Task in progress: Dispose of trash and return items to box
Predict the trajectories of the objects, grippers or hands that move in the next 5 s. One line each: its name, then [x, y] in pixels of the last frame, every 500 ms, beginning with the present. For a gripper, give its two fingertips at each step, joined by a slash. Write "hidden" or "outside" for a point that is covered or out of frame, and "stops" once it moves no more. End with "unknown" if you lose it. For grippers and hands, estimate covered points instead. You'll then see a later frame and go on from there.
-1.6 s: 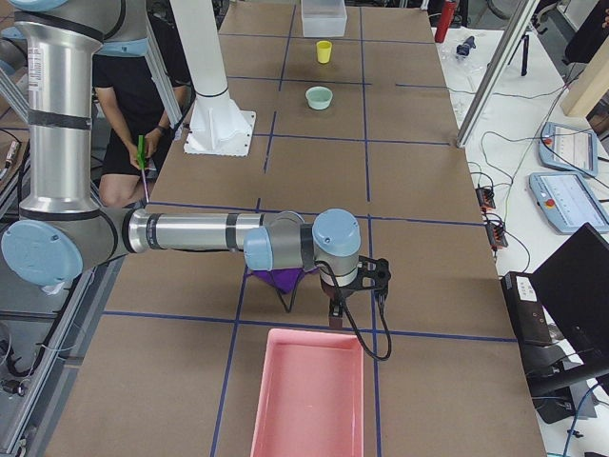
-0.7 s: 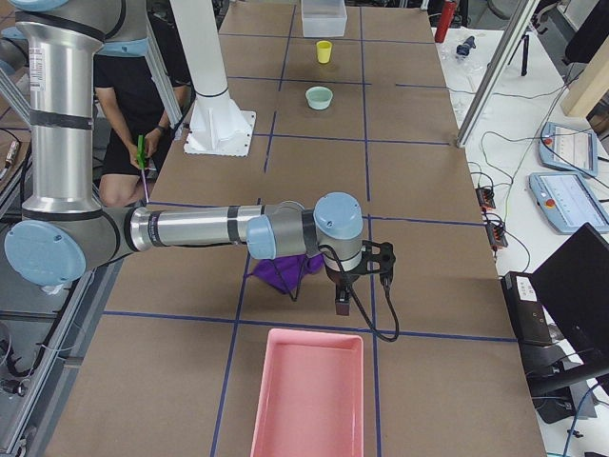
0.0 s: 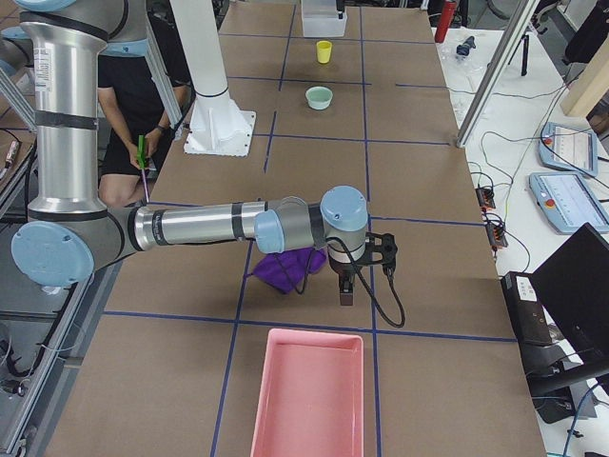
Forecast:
yellow cup: [324, 51] [324, 51] [324, 51] [324, 51] [324, 51] [328, 46] [332, 39] hidden hidden hidden hidden
robot's left gripper: [342, 17]/[339, 23] [334, 32]/[332, 38] [328, 41]/[327, 48] [327, 45]/[326, 52] [327, 48]/[326, 53] [327, 50]/[327, 50] [333, 37]/[333, 37] [344, 9]/[344, 9] outside outside outside
robot's right gripper: [348, 268]/[348, 300] [348, 269]/[347, 301] [348, 268]/[347, 301] [348, 268]/[347, 301] [348, 268]/[347, 301] [348, 268]/[347, 300] [345, 267]/[345, 299] [343, 258]/[343, 288] [332, 240]/[330, 267] [316, 247]/[316, 272] [308, 254]/[308, 277]

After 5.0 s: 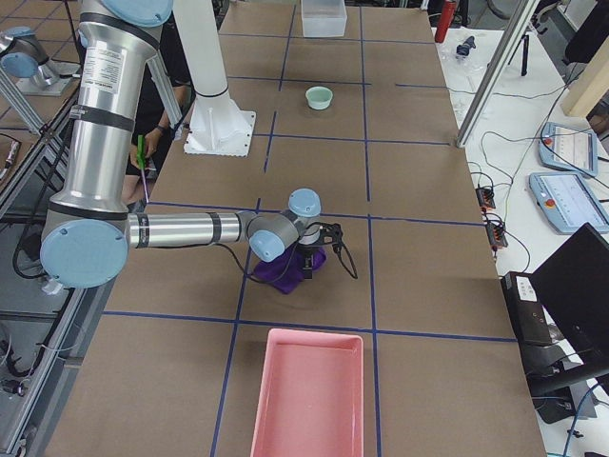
yellow cup: hidden hidden hidden hidden hidden [326, 0] [325, 3] [323, 8] [322, 13] [322, 19] [322, 20]
purple cloth: [287, 266] [287, 266] [288, 264] [295, 255] [320, 236] [345, 218] [350, 234] [351, 249] [353, 254] [355, 259] [351, 297]
robot's left gripper: outside outside outside outside outside outside [325, 5]/[325, 6] [323, 12]/[323, 12] [323, 15]/[323, 16] [326, 13]/[323, 17] [334, 8]/[328, 14]
robot's right gripper: [308, 254]/[308, 277] [306, 256]/[306, 274] [305, 260]/[305, 261] [315, 242]/[315, 242] [329, 224]/[329, 225] [341, 195]/[341, 195] [344, 210]/[344, 210] [347, 217]/[348, 218] [350, 222]/[350, 222] [354, 229]/[354, 230] [354, 269]/[355, 270]

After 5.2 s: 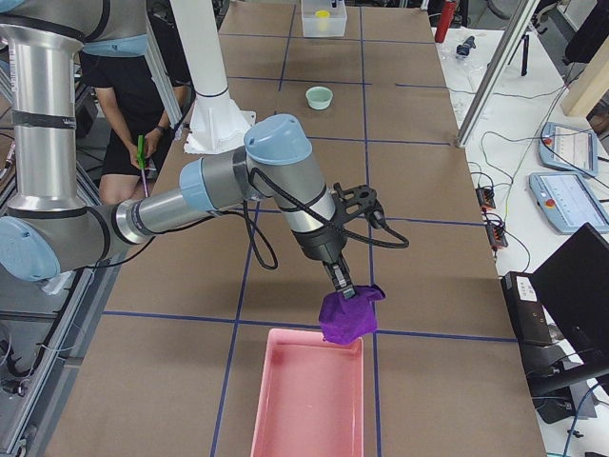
pale green bowl: [319, 97] [319, 97] [319, 97] [319, 97] [319, 97] [319, 97] [319, 97] [319, 97] [324, 88] [333, 73] [342, 59]
purple cloth: [349, 315] [335, 380] [321, 410] [315, 422] stops
robot's left gripper: [339, 5]/[333, 12] outside/[351, 2] [358, 4]/[356, 10] [354, 20]/[353, 25] [346, 42]/[346, 48] [332, 68]/[333, 75] [323, 87]/[325, 95] [320, 93]/[321, 99] [320, 95]/[320, 95] [325, 79]/[325, 79] [342, 59]/[342, 59]
robot's right gripper: [351, 293]/[351, 294] [327, 372]/[328, 373] [311, 409]/[312, 412] [315, 362]/[319, 395] [322, 314]/[325, 351] [326, 285]/[327, 319] [334, 261]/[334, 293] [336, 254]/[336, 285] [336, 253]/[336, 285] [334, 261]/[334, 292] [339, 273]/[337, 306]

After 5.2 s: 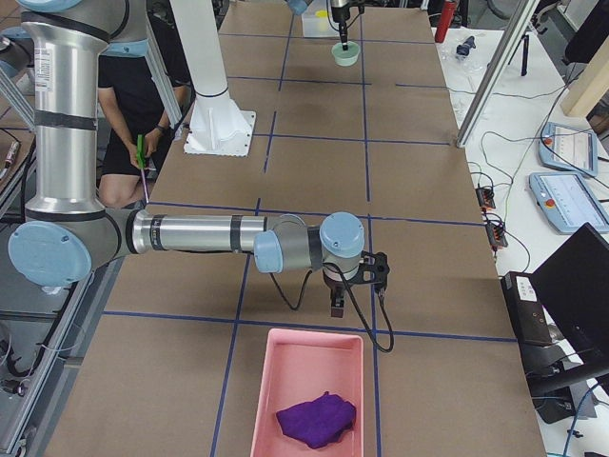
pale green bowl: [345, 53] [357, 28] [358, 9] [350, 2] [339, 5] [328, 7] [324, 9] stops
robot's left gripper: [345, 52]/[345, 52] [358, 26]/[358, 27] [362, 4]/[362, 5] outside outside outside outside outside outside stops

